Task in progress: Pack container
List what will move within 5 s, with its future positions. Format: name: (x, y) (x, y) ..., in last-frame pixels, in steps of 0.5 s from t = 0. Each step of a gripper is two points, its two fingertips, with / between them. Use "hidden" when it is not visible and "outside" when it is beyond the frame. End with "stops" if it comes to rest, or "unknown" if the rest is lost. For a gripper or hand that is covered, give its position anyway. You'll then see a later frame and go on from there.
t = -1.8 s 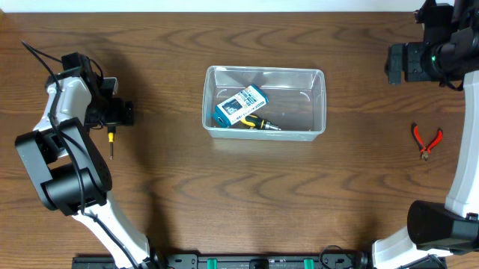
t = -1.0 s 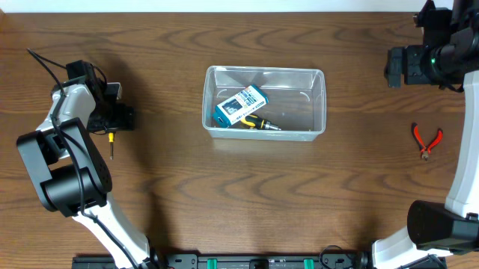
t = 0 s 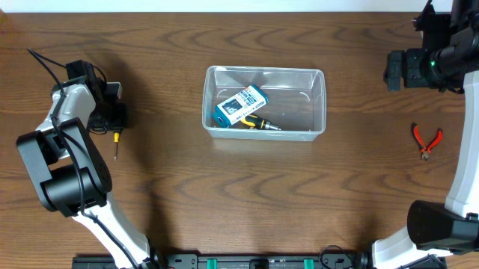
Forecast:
thin black and yellow screwdriver: (117, 132) (116, 132) hidden hidden hidden hidden (252, 84) stops
robot's left gripper: (117, 125)/(123, 125) (120, 124)/(121, 124) (146, 53)/(148, 54) (262, 71)/(263, 73) (259, 89)/(260, 97) (251, 78)/(259, 111) (137, 44)/(176, 64) (62, 64)/(106, 60) stops
robot's right gripper: (385, 77)/(433, 76) (385, 77)/(433, 76) (385, 76)/(434, 75) (385, 76)/(434, 75) (385, 77)/(433, 76) (385, 74)/(433, 73) (411, 75)/(466, 80) outside (433, 111)/(474, 125) (416, 134)/(455, 148) (412, 137)/(459, 138)

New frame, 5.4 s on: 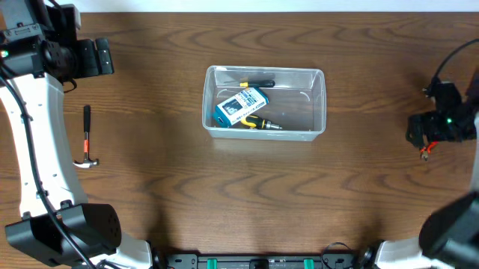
red-handled pliers: (427, 141) (427, 141) (427, 141) (425, 142) (421, 144) (415, 140) (360, 121) (305, 102) (301, 113) stops
robot's left gripper: (65, 63)/(108, 58) (65, 63)/(108, 58) (65, 63)/(108, 58) (65, 63)/(108, 58) (65, 63)/(108, 58) (65, 62)/(108, 58) (65, 62)/(108, 57) (65, 62)/(108, 57) (65, 62)/(108, 57) (67, 70)/(110, 68) (11, 119)/(53, 105)
robot's right gripper: (408, 137)/(448, 133) (405, 137)/(442, 134) (395, 145)/(428, 143) (401, 144)/(422, 144) (410, 143)/(413, 144) (403, 136)/(404, 136) (313, 70)/(314, 69) (298, 107)/(298, 106) (291, 120)/(305, 104) (306, 56)/(340, 27) (453, 57)/outside

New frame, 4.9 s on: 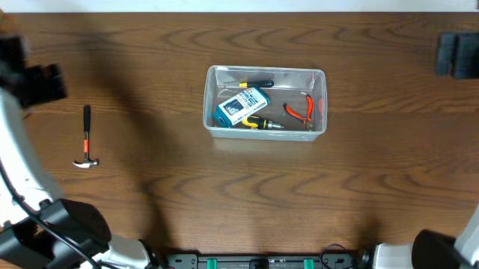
small claw hammer: (86, 138) (86, 138) (86, 138) (86, 138) (86, 138) (86, 138) (86, 138) (87, 138) (88, 138) (90, 135) (94, 132)
robot's left gripper: (12, 101)/(57, 90) (39, 138)/(79, 129) (64, 145)/(99, 144) (79, 147)/(111, 148) (78, 146)/(108, 146) (84, 147)/(98, 146) (87, 147)/(96, 147) (88, 147)/(97, 146) (91, 147)/(96, 146) (92, 146)/(94, 146) (99, 136)/(100, 136)
robot's right gripper: (445, 48)/outside (437, 81)/outside (423, 97)/(470, 103) (419, 97)/(465, 102) (417, 101)/(463, 107) (416, 103)/(462, 108) (416, 103)/(462, 109) (416, 103)/(462, 109) (416, 104)/(462, 109) stops

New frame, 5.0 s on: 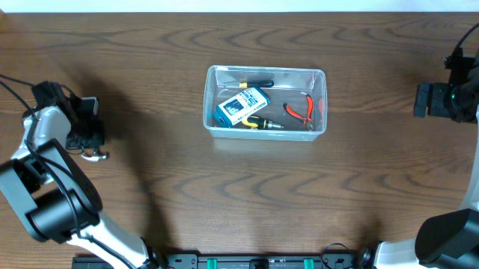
small claw hammer: (94, 132) hidden (278, 84) (271, 101) (270, 105) stops
robot's left gripper: (98, 138)/(99, 138) (150, 74)/(151, 74) (261, 79)/(262, 80) (259, 96)/(261, 107) (239, 86)/(250, 113) (128, 43)/(168, 63) (103, 97)/(150, 111) (116, 149)/(159, 158) stops
robot's right gripper: (416, 107)/(463, 113) (415, 107)/(461, 114) (412, 106)/(457, 114) (412, 107)/(456, 115) (403, 102)/(447, 108) (334, 78)/(374, 67) (385, 109)/(439, 107) (371, 172)/(419, 172) (370, 179)/(417, 178) (372, 181)/(421, 180) (359, 153)/(405, 152)

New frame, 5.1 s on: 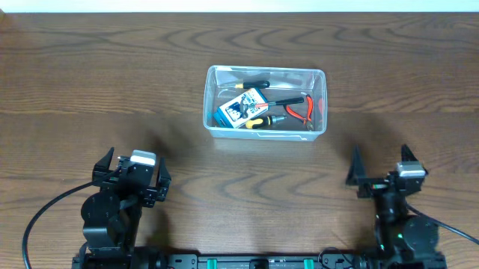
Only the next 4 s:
robot's left gripper: (116, 149)/(159, 158) (116, 149)/(159, 158) (116, 149)/(159, 158) (116, 149)/(159, 158) (115, 151)/(159, 160) (115, 149)/(160, 151) (128, 154)/(165, 149) stops
robot's right gripper: (355, 146)/(400, 144) (347, 151)/(390, 148) stops

